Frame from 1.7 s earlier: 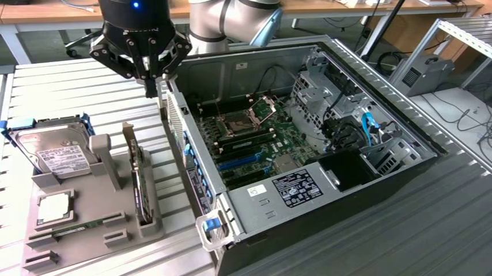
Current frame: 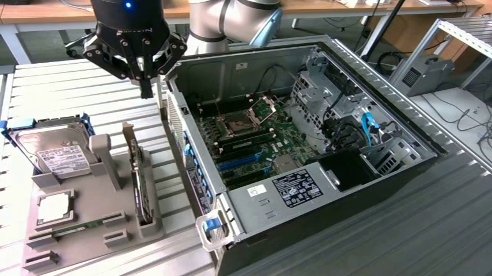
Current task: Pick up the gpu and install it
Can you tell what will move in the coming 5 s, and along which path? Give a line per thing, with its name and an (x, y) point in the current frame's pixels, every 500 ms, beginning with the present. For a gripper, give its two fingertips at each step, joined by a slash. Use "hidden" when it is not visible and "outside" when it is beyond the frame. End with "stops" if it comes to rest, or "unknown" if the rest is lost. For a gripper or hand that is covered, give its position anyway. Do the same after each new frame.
gripper: (148, 94)/(147, 94) (139, 96)/(138, 96) (128, 97)/(128, 97) (128, 103)/(127, 103) (128, 103)/(128, 103) (128, 104)/(128, 104) stops

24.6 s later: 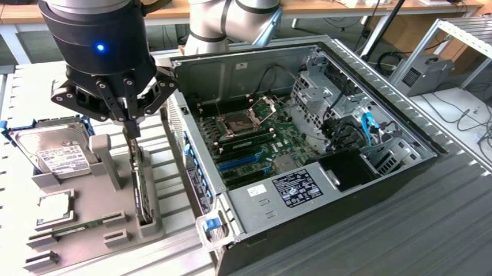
gripper: (135, 133)/(135, 133) (136, 135)/(135, 135) (137, 138)/(136, 138) (137, 139)/(136, 139) (137, 139)/(136, 139) (138, 138)/(135, 139) (147, 137)/(126, 140) stops

